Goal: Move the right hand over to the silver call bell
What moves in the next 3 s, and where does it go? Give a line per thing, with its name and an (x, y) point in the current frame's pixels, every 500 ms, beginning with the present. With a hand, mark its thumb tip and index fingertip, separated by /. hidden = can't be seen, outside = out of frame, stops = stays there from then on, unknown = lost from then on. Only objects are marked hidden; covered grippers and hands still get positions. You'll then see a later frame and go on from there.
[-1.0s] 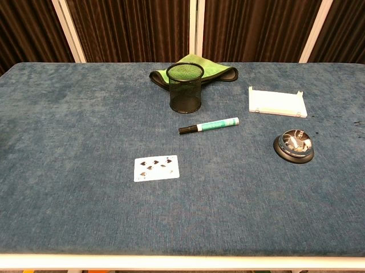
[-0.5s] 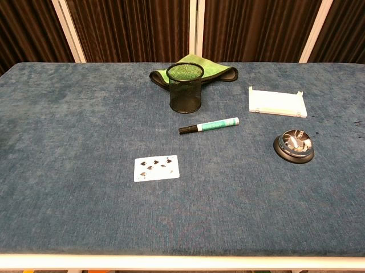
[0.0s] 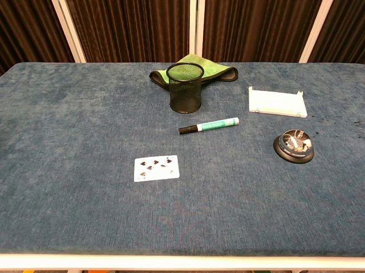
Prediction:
right robot hand: outside (357, 145)/(323, 120) (340, 147)/(306, 124) (333, 151)/(299, 128) (336, 145)/(303, 124) (341, 136)/(310, 115) outside

